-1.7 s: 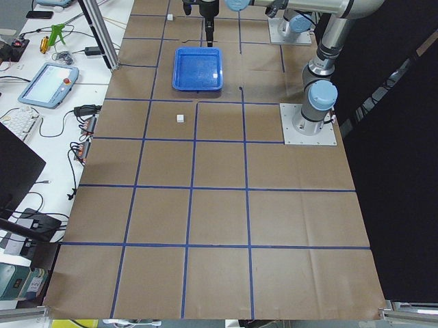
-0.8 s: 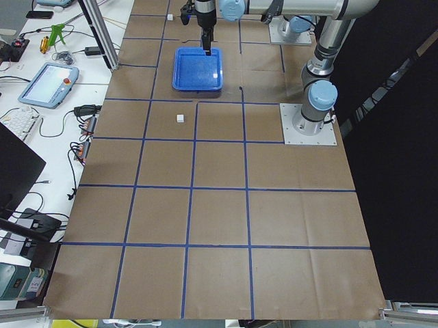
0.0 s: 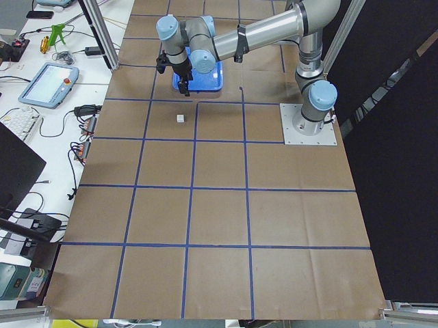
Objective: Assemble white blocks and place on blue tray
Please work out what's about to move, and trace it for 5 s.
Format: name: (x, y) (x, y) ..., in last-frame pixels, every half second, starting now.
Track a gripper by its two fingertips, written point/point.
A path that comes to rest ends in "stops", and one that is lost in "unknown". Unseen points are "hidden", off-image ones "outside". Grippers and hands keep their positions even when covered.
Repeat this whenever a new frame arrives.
white block: (180, 118) (180, 118) (180, 118) (180, 117) (180, 114) (179, 112) (182, 95) (188, 71) (194, 69) (198, 69) (201, 69)
robot's left gripper: (188, 95)/(191, 80) (179, 108)/(182, 94) (178, 117)/(181, 103) (179, 122)/(182, 108) (180, 123)/(182, 112) (180, 119)/(182, 114) (178, 101)/(183, 97) (187, 74)/(193, 72) (194, 71)/(200, 71) (197, 72)/(203, 72) (199, 72)/(205, 72)
robot's right gripper: outside outside outside outside outside outside (180, 10)/(166, 9) (181, 15)/(168, 14) (183, 17)/(170, 17) stops

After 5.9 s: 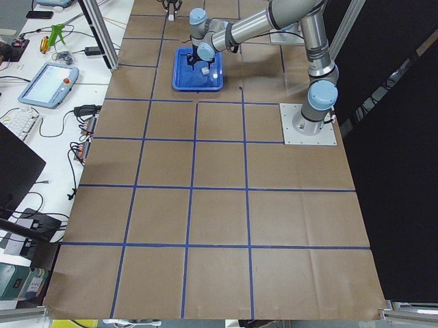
white block: (171, 16) (170, 10) (169, 4) (174, 3) (179, 3) (184, 7) (193, 21) (199, 38) (203, 55) (204, 64) (204, 66)
robot's left gripper: (195, 70)/(209, 69) (193, 66)/(208, 64) (192, 57)/(208, 55) (199, 50)/(213, 43) (210, 42)/(219, 31) (217, 39)/(222, 27) (215, 48)/(217, 36) (214, 51)/(215, 38) stops
robot's right gripper: (176, 18)/(170, 17) (174, 14)/(169, 13) (174, 5)/(168, 4) (180, 1)/(175, 0) (182, 2)/(177, 1) (188, 8)/(183, 8) (198, 23)/(192, 23) (203, 43)/(197, 43) (208, 57)/(202, 56) (208, 65)/(203, 64) (208, 66)/(202, 65)

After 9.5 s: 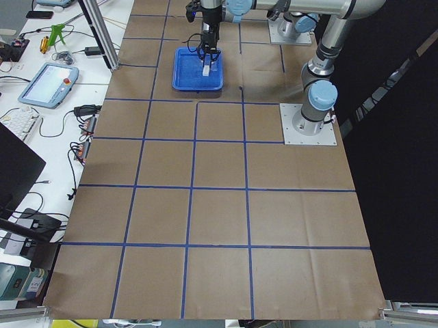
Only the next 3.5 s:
robot's right gripper: (211, 69)/(205, 68) (211, 69)/(205, 68) (212, 69)/(204, 68) (213, 68)/(202, 67) (213, 65)/(198, 63) (210, 56)/(195, 54) (208, 33)/(195, 29) (206, 11)/(198, 3)

